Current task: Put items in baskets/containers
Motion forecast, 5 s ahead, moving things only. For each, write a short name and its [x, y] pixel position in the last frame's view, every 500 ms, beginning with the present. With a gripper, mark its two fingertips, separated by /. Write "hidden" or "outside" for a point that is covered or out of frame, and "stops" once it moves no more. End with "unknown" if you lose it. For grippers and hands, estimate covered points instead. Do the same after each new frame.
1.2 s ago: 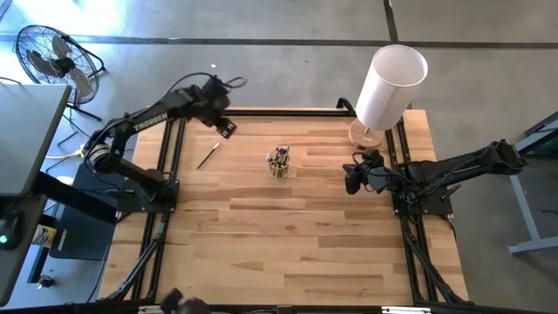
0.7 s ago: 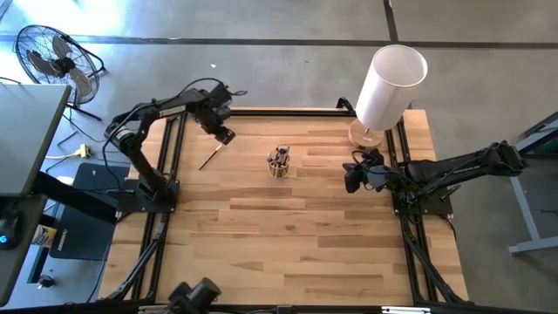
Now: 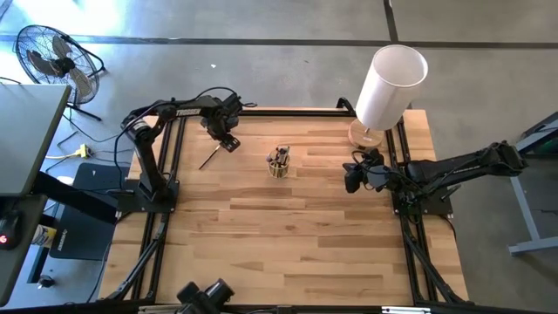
thin black makeup brush: [210, 157] [210, 157] [210, 157] [223, 158] [263, 147] [277, 149] [279, 154] [281, 158] stops
robot's left gripper: [221, 141]/[226, 146] [220, 146]/[222, 149] [221, 149]/[221, 149] [234, 141]/[234, 141] [266, 129]/[266, 129] [278, 132]/[278, 132] [280, 150]/[280, 150] [284, 150]/[286, 156] [291, 152]/[292, 159] [291, 183]/[291, 183] [283, 199]/[283, 199]
robot's right gripper: [343, 165]/[343, 165] [343, 165]/[343, 165] [343, 165]/[343, 165] [343, 166]/[343, 166] [341, 173]/[341, 173] [340, 178]/[340, 178] [339, 172]/[339, 172] [341, 166]/[341, 166] [339, 180]/[339, 180] [340, 197]/[340, 197] [350, 182]/[350, 182]

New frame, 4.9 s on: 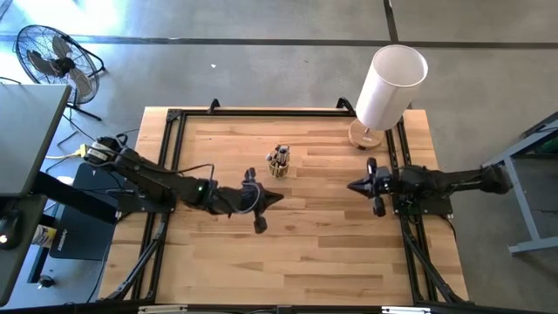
robot's left gripper: [284, 196]/[284, 196] [267, 204]/[267, 204] [238, 193]/[238, 193] [220, 184]/[220, 184] stops
robot's right gripper: [347, 187]/[347, 187] [350, 176]/[350, 176] stops

